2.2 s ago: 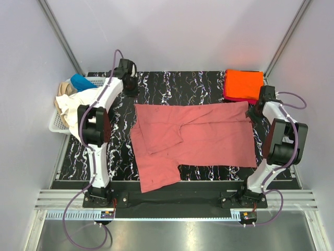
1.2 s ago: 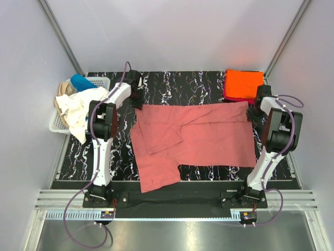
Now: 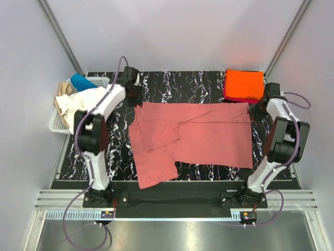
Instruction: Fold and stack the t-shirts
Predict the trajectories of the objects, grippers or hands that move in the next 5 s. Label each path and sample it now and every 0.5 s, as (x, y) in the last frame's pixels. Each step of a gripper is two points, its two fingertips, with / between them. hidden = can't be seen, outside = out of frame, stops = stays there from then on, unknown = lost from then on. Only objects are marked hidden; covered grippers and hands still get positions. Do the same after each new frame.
salmon pink t-shirt: (188, 139) (188, 139) (188, 138) (189, 138) (191, 135) (195, 131) (195, 130) (195, 127) (194, 124) (194, 123) (192, 122)
robot's left gripper: (137, 106)/(141, 106) (130, 157)/(138, 156) (132, 168)/(139, 166) (142, 165)/(142, 165) (146, 143)/(146, 143) (151, 123)/(151, 123) (153, 116)/(153, 116) (150, 119)/(150, 119) (146, 119)/(146, 119) (142, 120)/(142, 120) (140, 119)/(140, 119)
robot's right gripper: (249, 114)/(252, 119) (244, 117)/(247, 122) (242, 115)/(245, 120) (242, 116)/(245, 122) (247, 140)/(250, 146) (245, 155)/(249, 163) (242, 161)/(245, 167) (249, 159)/(249, 159) (254, 144)/(254, 144) (251, 131)/(251, 131) (255, 124)/(256, 126)

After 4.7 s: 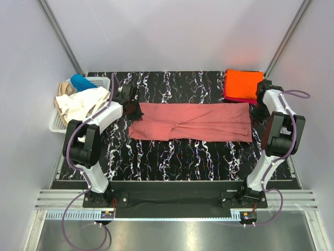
robot's left gripper: (141, 119)/(141, 119) (141, 118)/(141, 118) (142, 118)/(142, 118) (142, 118)/(142, 118) (142, 117)/(142, 117) (142, 119)/(142, 119) (144, 119)/(144, 119) (147, 116)/(147, 116) (148, 115)/(148, 115) (148, 115)/(148, 115) (150, 112)/(150, 112)
robot's right gripper: (254, 126)/(255, 127) (249, 132)/(251, 134) (245, 131)/(246, 134) (243, 132)/(245, 136) (246, 131)/(246, 131) (248, 125)/(248, 125) (250, 127)/(250, 127) (253, 126)/(253, 126) (253, 123)/(253, 123) (253, 119)/(255, 121) (237, 118)/(240, 120)

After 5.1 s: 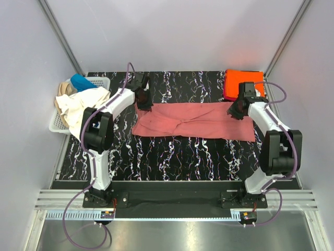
salmon pink t-shirt: (195, 121) (195, 121) (195, 121) (195, 121) (195, 121) (195, 121) (195, 121) (195, 119) (192, 113) stops
robot's left gripper: (151, 110)/(151, 110) (146, 111)/(149, 111) (147, 110)/(149, 110) (146, 117)/(147, 117) (144, 120)/(146, 120) (141, 124)/(144, 124) (144, 116)/(148, 115) (146, 113)/(150, 112) (147, 91)/(153, 90) (182, 91)/(188, 92) (197, 123)/(201, 123)
robot's right gripper: (229, 114)/(232, 116) (205, 114)/(208, 115) (174, 118)/(176, 118) (175, 124)/(176, 124) (168, 121)/(170, 122) (171, 132)/(172, 132) (175, 124)/(176, 125) (192, 115)/(194, 116) (200, 111)/(202, 111) (203, 116)/(205, 117) (212, 114)/(214, 115)

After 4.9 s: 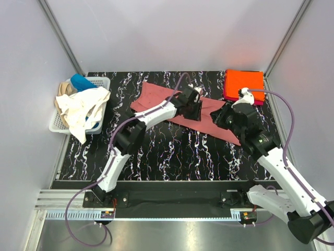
salmon pink t-shirt: (191, 112) (187, 125) (184, 136) (185, 136) (185, 132) (187, 128) (188, 127) (183, 127) (170, 126) (164, 126) (164, 126)
robot's left gripper: (196, 119)/(200, 120) (190, 132)/(194, 132) (166, 148)/(172, 149) (145, 114)/(150, 113) (150, 110)/(155, 109) (165, 95)/(172, 94) (174, 103)/(178, 103) (176, 134)/(180, 134) (151, 132)/(156, 131) (153, 142)/(159, 141) (147, 151)/(153, 151)
robot's right gripper: (212, 113)/(214, 114) (211, 117)/(213, 119) (206, 124)/(209, 125) (204, 125)/(206, 126) (204, 124)/(207, 125) (202, 125)/(205, 126) (204, 124)/(207, 125) (209, 123)/(211, 124) (200, 150)/(200, 150) (187, 157)/(187, 157) (182, 169)/(182, 169)

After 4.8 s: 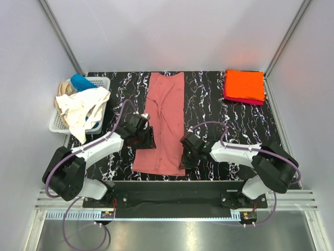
robot's left gripper: (149, 147)/(155, 147) (147, 151)/(153, 150) (139, 163)/(145, 162) (136, 163)/(142, 162) (141, 144)/(148, 143) (147, 100)/(151, 98) (146, 106)/(146, 106) (150, 110)/(150, 110) stops
robot's right gripper: (180, 167)/(180, 167) (184, 167)/(184, 167) (187, 112)/(191, 113) (187, 107)/(191, 108) (184, 107)/(187, 108) (185, 107)/(188, 108) (166, 93)/(171, 94) (161, 103)/(166, 102) (159, 103)/(165, 103) (158, 105)/(164, 104) (162, 109)/(166, 108)

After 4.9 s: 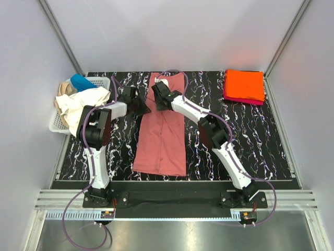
robot's left gripper: (150, 111)/(150, 111) (149, 111)/(149, 111) (149, 112)/(149, 111) (149, 112)/(149, 111) (149, 111)/(150, 110) (147, 110)/(148, 109) (150, 93)/(151, 93) (154, 101)/(155, 101) (153, 100)/(155, 98) (138, 133)/(143, 131) (133, 140)/(138, 139)
robot's right gripper: (160, 109)/(165, 108) (163, 109)/(166, 108) (164, 108)/(167, 107) (165, 107)/(167, 106) (164, 108)/(165, 108) (165, 108)/(165, 108) (165, 106)/(168, 105) (167, 105)/(168, 105) (175, 111)/(178, 111) (185, 157)/(192, 158) (184, 168)/(190, 171)

